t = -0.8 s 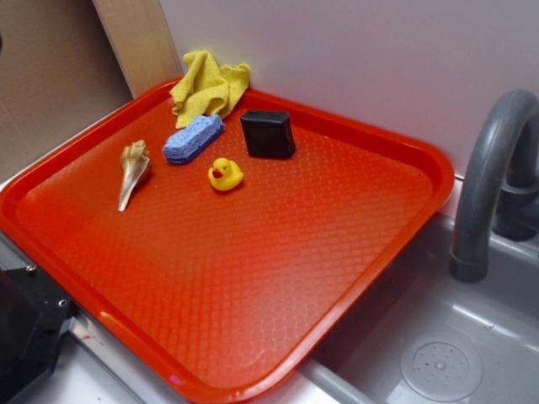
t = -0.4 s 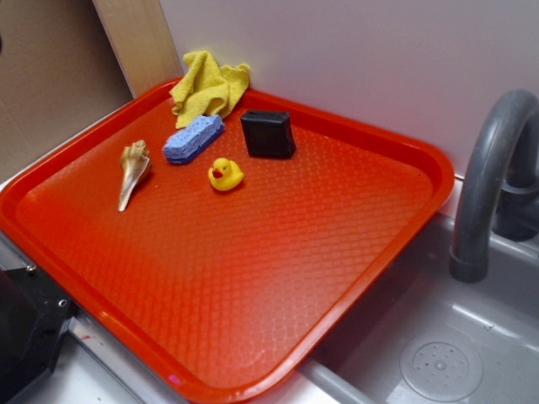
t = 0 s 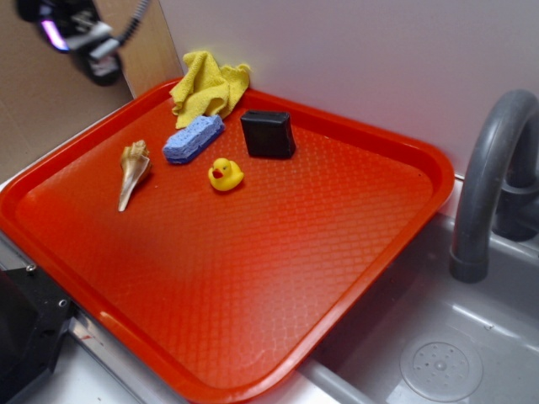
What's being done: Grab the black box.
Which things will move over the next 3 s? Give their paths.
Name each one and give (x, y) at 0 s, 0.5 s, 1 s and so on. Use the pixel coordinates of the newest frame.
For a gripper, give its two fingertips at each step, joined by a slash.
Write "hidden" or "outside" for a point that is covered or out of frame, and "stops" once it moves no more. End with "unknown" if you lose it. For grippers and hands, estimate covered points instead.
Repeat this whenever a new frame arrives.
black box: (268, 135) (268, 135) (268, 135) (268, 135) (268, 135) (268, 135) (247, 120)
robot's right gripper: (73, 38)/(104, 61) (189, 61)/(203, 92) (208, 75)/(204, 112) (225, 86)/(223, 119) (252, 85)/(248, 115) (267, 127)/(258, 155) (249, 117)/(246, 139)

